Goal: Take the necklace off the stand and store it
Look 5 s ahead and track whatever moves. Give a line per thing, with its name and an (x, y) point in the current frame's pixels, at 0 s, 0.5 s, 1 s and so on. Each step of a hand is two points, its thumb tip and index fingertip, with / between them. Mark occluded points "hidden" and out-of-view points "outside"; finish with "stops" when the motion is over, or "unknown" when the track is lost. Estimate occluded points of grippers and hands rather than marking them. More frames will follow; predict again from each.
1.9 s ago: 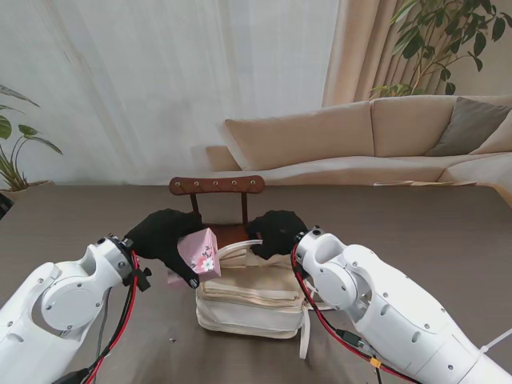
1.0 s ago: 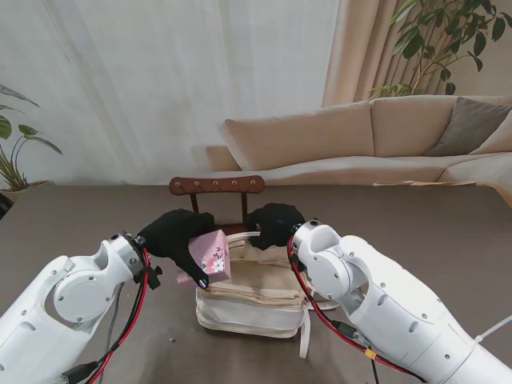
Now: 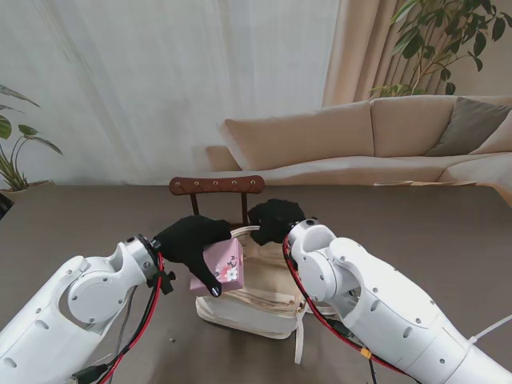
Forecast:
pink floral box: (218, 267) (221, 267) (229, 268) (233, 270) (230, 273) (229, 277) (230, 279) (233, 279) (234, 280) (237, 278) (242, 274)
left hand: (216, 294)/(230, 234) (219, 294)/(235, 234) (226, 294)/(243, 235) (231, 294)/(249, 239) (228, 298)/(246, 241) (226, 302)/(244, 245) (228, 303)/(245, 248) (232, 301)/(248, 250) (235, 302)/(247, 251) (242, 298)/(244, 248) (252, 287)/(243, 244)

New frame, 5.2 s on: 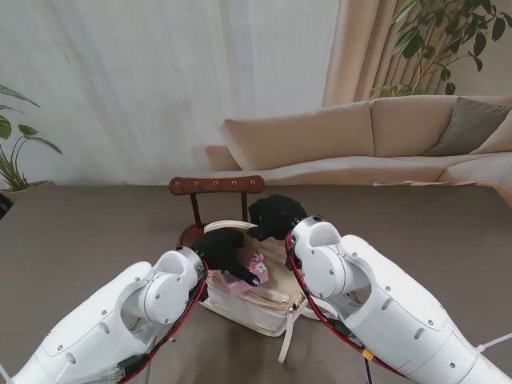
pink floral box: (244, 272) (244, 269) (245, 269) (247, 269) (248, 271) (249, 273) (250, 273) (255, 273) (261, 275) (259, 280) (256, 285)
left hand: (256, 282)/(243, 243) (257, 279)/(244, 243) (260, 279)/(246, 245) (263, 277)/(249, 246) (266, 274)/(252, 242) (253, 274)/(238, 253) (253, 282)/(236, 263) (259, 288)/(242, 268) (256, 282)/(241, 266) (228, 269)/(214, 258) (197, 257)/(185, 250)
right hand: (249, 232)/(250, 214) (249, 233)/(251, 215) (249, 234)/(251, 216) (250, 235)/(251, 217) (250, 235)/(251, 218) (250, 237)/(251, 219) (250, 238)/(250, 221) (249, 240)/(249, 223) (249, 242)/(249, 226) (247, 255)/(248, 239) (245, 275)/(245, 262)

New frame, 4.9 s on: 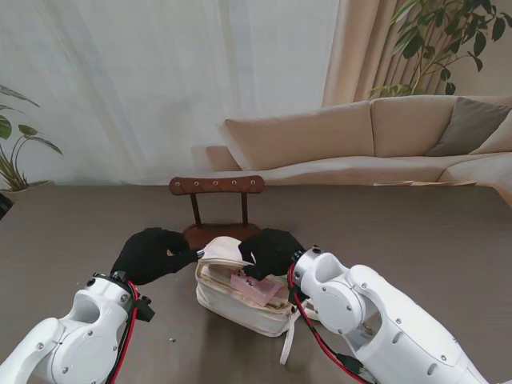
left hand: (202, 254)/(187, 246) (190, 263)/(181, 254) (187, 268)/(185, 246) (192, 263)/(194, 234) (198, 260)/(204, 234) (201, 257)/(209, 245) (197, 262)/(202, 253) (193, 265)/(197, 257) (192, 264)/(196, 256) (188, 270)/(192, 260) (179, 270)/(181, 260)
right hand: (245, 270)/(246, 258) (244, 286)/(245, 274) (244, 295)/(245, 285) (246, 299)/(244, 286) (250, 302)/(243, 286) (250, 302)/(243, 286) (253, 308)/(243, 284) (252, 310)/(242, 282) (255, 308)/(242, 280) (255, 302)/(241, 277) (257, 302)/(244, 278)

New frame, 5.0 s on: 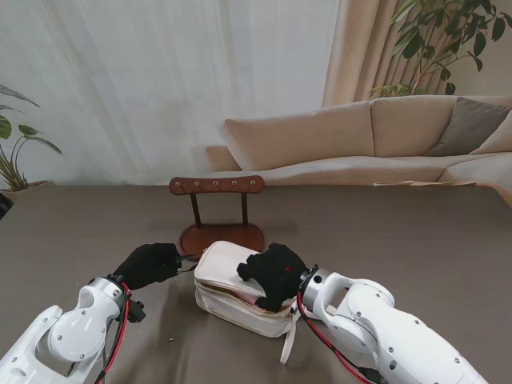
left hand: (178, 270)/(181, 260) (173, 284)/(176, 274) (173, 301)/(177, 288) (179, 316)/(185, 298) (188, 326)/(194, 305) (162, 340)/(170, 319) (192, 339)/(199, 317) (212, 332)/(217, 312) (221, 329)/(226, 310) (218, 329)/(223, 310) (215, 330)/(221, 310)
right hand: (257, 302)/(244, 278) (252, 302)/(241, 280) (249, 302)/(239, 281) (246, 300)/(238, 281) (244, 300)/(236, 281) (242, 300)/(234, 282) (241, 301)/(233, 282) (240, 303)/(235, 285) (238, 305)/(234, 283) (244, 287)/(242, 262) (264, 262)/(270, 244)

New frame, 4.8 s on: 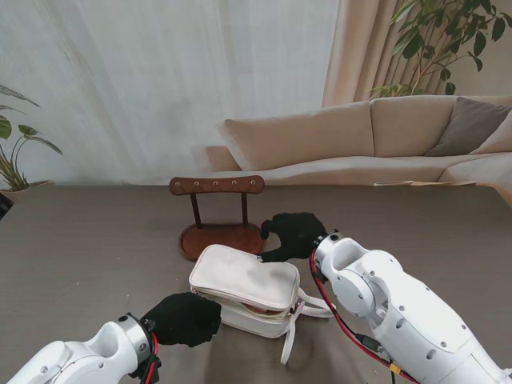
left hand: (215, 330)/(221, 310) (216, 328)/(221, 310) (216, 323)/(219, 307) (221, 309)/(225, 296) (219, 299)/(224, 286) (210, 290)/(217, 275) (202, 291)/(209, 275) (193, 294)/(199, 276) (185, 296)/(192, 276) (180, 298)/(188, 278) (175, 304)/(183, 283)
right hand: (259, 258)/(263, 237) (272, 269)/(281, 258) (271, 276)/(280, 263) (269, 284)/(279, 266) (270, 301)/(280, 283) (268, 317)/(276, 300) (270, 302)/(279, 289) (253, 296)/(255, 279) (236, 300)/(228, 276) stops

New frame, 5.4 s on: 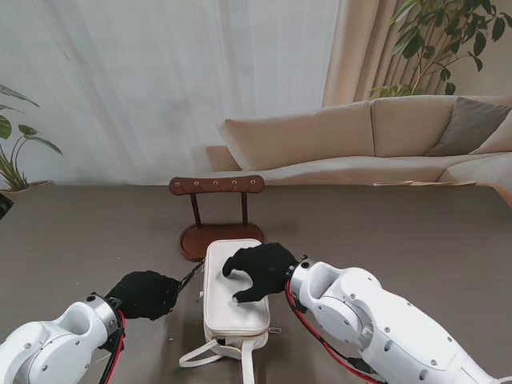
left hand: (171, 308)/(180, 287) (173, 314)/(182, 293) (182, 325)/(192, 302) (191, 337)/(202, 315) (208, 346)/(219, 324) (225, 349)/(236, 327) (232, 356)/(243, 334) (233, 361)/(242, 339) (225, 361)/(233, 340) (218, 360)/(226, 342) (218, 358)/(226, 342)
right hand: (234, 299)/(226, 274) (230, 294)/(220, 272) (230, 293)/(220, 272) (230, 292)/(221, 271) (230, 292)/(222, 271) (230, 292)/(222, 271) (230, 292)/(222, 272) (229, 292)/(223, 271) (226, 285)/(221, 261) (224, 268)/(222, 244) (231, 262)/(232, 238)

